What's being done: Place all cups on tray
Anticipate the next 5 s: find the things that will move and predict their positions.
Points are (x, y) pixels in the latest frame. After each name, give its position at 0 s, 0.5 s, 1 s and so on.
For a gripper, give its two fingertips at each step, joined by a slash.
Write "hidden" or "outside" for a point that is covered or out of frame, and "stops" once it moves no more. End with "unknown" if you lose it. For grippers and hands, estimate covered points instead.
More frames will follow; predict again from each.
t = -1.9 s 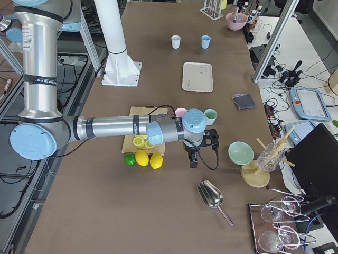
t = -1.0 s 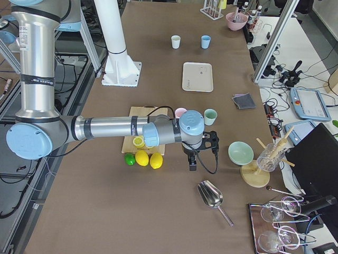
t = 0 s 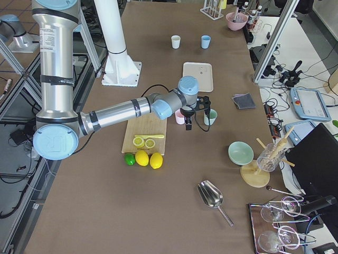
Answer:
pink cup: (181, 116) (181, 116) (181, 116) (181, 113) (183, 108) (187, 99) (193, 87) (194, 84) stops
cream cup: (176, 42) (176, 42) (176, 42) (176, 42) (176, 42) (176, 42) (176, 42) (176, 42) (176, 42) (182, 45) (189, 48)
robot's left gripper: outside outside outside outside outside/(192, 2) (189, 12)/(188, 16) (183, 23)/(182, 27) (180, 30)/(178, 34) (178, 35)/(177, 39) (178, 39)/(178, 39) (187, 41)/(187, 41)
robot's right gripper: (187, 114)/(189, 128) (182, 110)/(184, 123) (184, 112)/(186, 125) (182, 114)/(183, 125) (181, 117)/(182, 119) (190, 96)/(190, 97) (195, 85)/(195, 86) (195, 82)/(195, 83) (199, 75)/(198, 83) (207, 83)/(205, 95) (214, 101)/(213, 114)

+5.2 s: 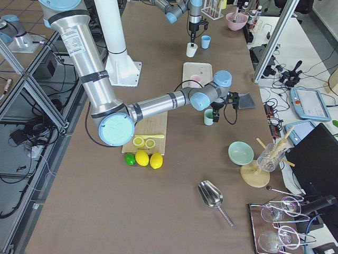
green cup: (210, 117) (210, 117) (210, 117) (210, 113) (210, 99) (209, 88) (207, 84) stops
cream cup: (192, 50) (193, 55) (194, 59) (195, 63) (195, 63) (195, 63) hidden hidden (195, 63) stops
blue cup: (205, 42) (205, 42) (205, 42) (205, 42) (205, 42) (205, 42) (205, 42) (207, 42) (208, 45) (207, 54) (207, 63)
robot's left gripper: (192, 46)/(192, 46) (197, 54)/(197, 54) (197, 55)/(197, 58) (202, 45)/(202, 50) (208, 29)/(206, 34) (208, 29)/(207, 34) (207, 32)/(205, 37) (206, 36)/(205, 38) (209, 38)/(209, 38) (208, 48)/(208, 48) (207, 57)/(207, 57)
robot's right gripper: (214, 108)/(214, 121) (210, 114)/(210, 126) (209, 116)/(209, 127) (209, 119)/(209, 121) (212, 103)/(212, 103) (210, 89)/(210, 89) (207, 85)/(207, 85) (210, 78)/(210, 87) (214, 82)/(214, 93) (216, 94)/(217, 106) (215, 103)/(216, 116)

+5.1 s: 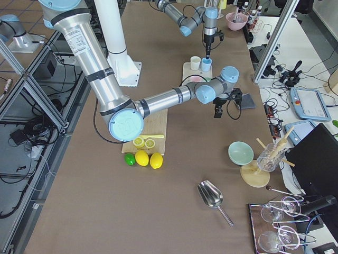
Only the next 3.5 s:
robot's left gripper: (207, 57)/(207, 58) (211, 43)/(210, 47) (209, 22)/(207, 27) (206, 6)/(203, 10) outside/(196, 4) outside/(189, 3) stops
robot's right gripper: (214, 104)/(215, 117) (212, 109)/(213, 122) (208, 127)/(210, 141) (205, 143)/(208, 160) stops

